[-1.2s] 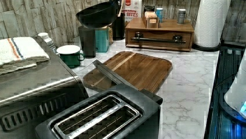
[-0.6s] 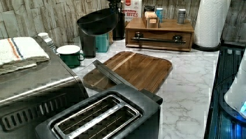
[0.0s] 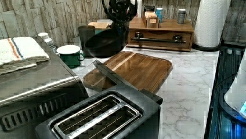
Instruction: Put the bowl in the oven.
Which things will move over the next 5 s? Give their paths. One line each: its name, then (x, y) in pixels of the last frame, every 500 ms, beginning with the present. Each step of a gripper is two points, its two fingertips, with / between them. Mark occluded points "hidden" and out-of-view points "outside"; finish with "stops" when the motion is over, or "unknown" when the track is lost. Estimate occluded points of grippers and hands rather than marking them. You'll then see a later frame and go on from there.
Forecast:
black bowl: (105, 43) (102, 58) (92, 66) (73, 69) (59, 71) hidden hidden hidden hidden hidden hidden
black robot gripper: (120, 39)/(123, 40) (118, 53)/(122, 55) (109, 61)/(113, 62) (89, 66)/(93, 68) (74, 69)/(78, 71) (67, 72)/(70, 74) (63, 73)/(71, 77) (60, 69)/(76, 81) (56, 65)/(81, 84) (61, 59)/(83, 76) (60, 58)/(82, 75)

